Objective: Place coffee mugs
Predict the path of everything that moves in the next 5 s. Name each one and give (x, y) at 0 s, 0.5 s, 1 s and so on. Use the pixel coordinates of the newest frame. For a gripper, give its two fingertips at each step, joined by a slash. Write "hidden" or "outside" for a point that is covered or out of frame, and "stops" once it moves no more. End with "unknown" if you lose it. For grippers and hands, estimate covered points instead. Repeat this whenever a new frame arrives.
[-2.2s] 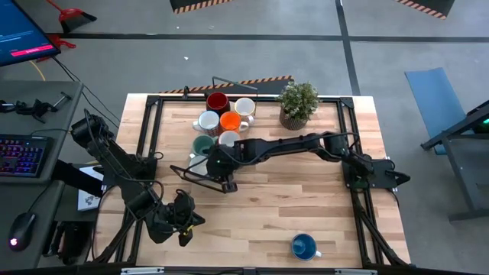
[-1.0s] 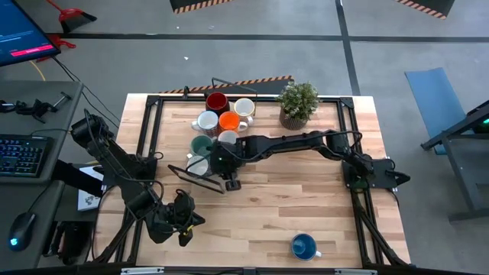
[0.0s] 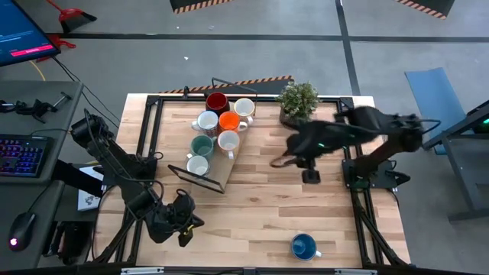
robot's left gripper: (204, 223)/(204, 223) (223, 208)/(223, 208) (221, 159)/(221, 159) (224, 171)/(224, 171) (224, 170)/(224, 170) (213, 167)/(213, 167) (208, 167)/(207, 168) (206, 167)/(206, 167) (202, 164)/(202, 164) (204, 160)/(204, 161) (236, 169)/(236, 169)
robot's right gripper: (285, 162)/(284, 156) (285, 175)/(285, 170) (285, 175)/(285, 170) (286, 175)/(286, 170) (287, 175)/(286, 170) (287, 173)/(287, 168) (287, 173)/(287, 168) (287, 173)/(287, 168) (287, 173)/(288, 168) (288, 173)/(288, 168) (293, 176)/(293, 171)

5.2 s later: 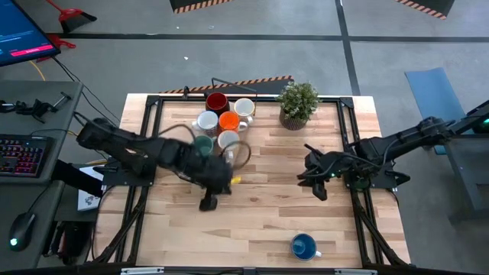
mug with blue interior: (304, 247) (304, 247) (304, 247) (304, 247) (302, 246) (298, 244) (292, 242) (289, 241) (289, 241) (286, 238) (275, 231)
robot's left gripper: (232, 191)/(232, 191) (204, 229)/(204, 230) (199, 234)/(199, 234) (199, 229)/(199, 229) (199, 229)/(199, 229) (201, 226)/(201, 227) stops
robot's right gripper: (298, 184)/(298, 180) (310, 210)/(309, 205) (321, 228)/(320, 224) (325, 248)/(324, 243) (319, 251)/(318, 246) (306, 240)/(306, 235) (301, 228)/(301, 224) (316, 245)/(316, 241) (314, 254)/(314, 249) (301, 251)/(301, 247) (286, 234)/(286, 230)

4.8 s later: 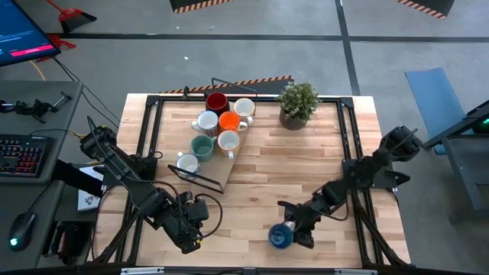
mug with blue interior: (281, 235) (266, 225) (266, 224) (264, 223) (254, 215) stops
robot's left gripper: (202, 225)/(202, 225) (202, 225)/(202, 225) (203, 224)/(203, 224) (203, 224)/(203, 224) (203, 224)/(203, 224) (205, 222)/(205, 222) (203, 222)/(203, 222) (170, 234)/(170, 235) (164, 229)/(164, 229) stops
robot's right gripper: (293, 242)/(293, 238) (276, 219)/(277, 215) (284, 237)/(284, 233) (277, 229)/(277, 225) (258, 196)/(260, 193) (257, 197)/(257, 192) (254, 200)/(254, 195) (252, 202)/(251, 197) (252, 206)/(251, 201) (252, 209)/(251, 204) (251, 204)/(251, 203)

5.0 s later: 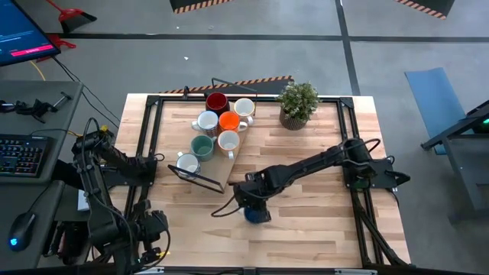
mug with blue interior: (254, 212) (248, 191) (243, 175) (236, 171) (229, 170) (224, 169) (221, 169) (220, 169) (220, 168) stops
robot's right gripper: (251, 204)/(251, 203) (248, 182)/(248, 182) (243, 164)/(243, 164) (234, 163)/(234, 163) (226, 162)/(226, 162) (221, 161)/(221, 161) (219, 161)/(219, 161) (217, 161)/(217, 161) (218, 158)/(218, 158) (218, 160)/(218, 160) (217, 159)/(216, 155)

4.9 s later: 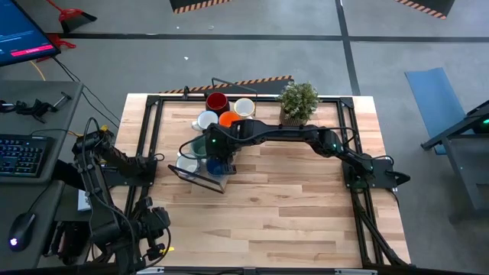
robot's left gripper: (168, 224)/(169, 224) (169, 224)/(169, 224) (170, 225)/(171, 225) (181, 213)/(181, 213) (185, 202)/(185, 202) (196, 186)/(196, 186) (203, 180)/(203, 180) (205, 179)/(205, 180) stops
robot's right gripper: (217, 159)/(216, 155) (217, 157)/(216, 152) (216, 150)/(215, 145) (216, 151)/(216, 146) (222, 152)/(222, 147) (238, 162)/(237, 156) (254, 161)/(253, 155) (277, 168)/(276, 162) (289, 179)/(287, 173) (297, 171)/(296, 166) (305, 171)/(304, 167)

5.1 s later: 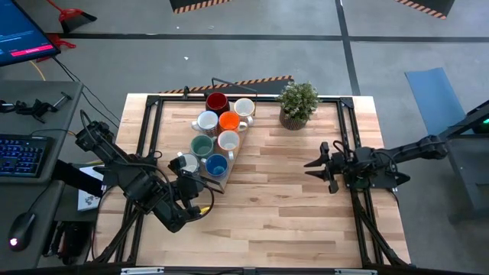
robot's left gripper: (206, 181)/(207, 181) (206, 181)/(206, 181) (206, 181)/(206, 181) (206, 181)/(206, 181) (206, 181)/(206, 181) (207, 181)/(207, 181) (231, 167)/(231, 167) (237, 162)/(237, 163) (215, 136)/(215, 136) (191, 129)/(192, 129) (181, 133)/(181, 133)

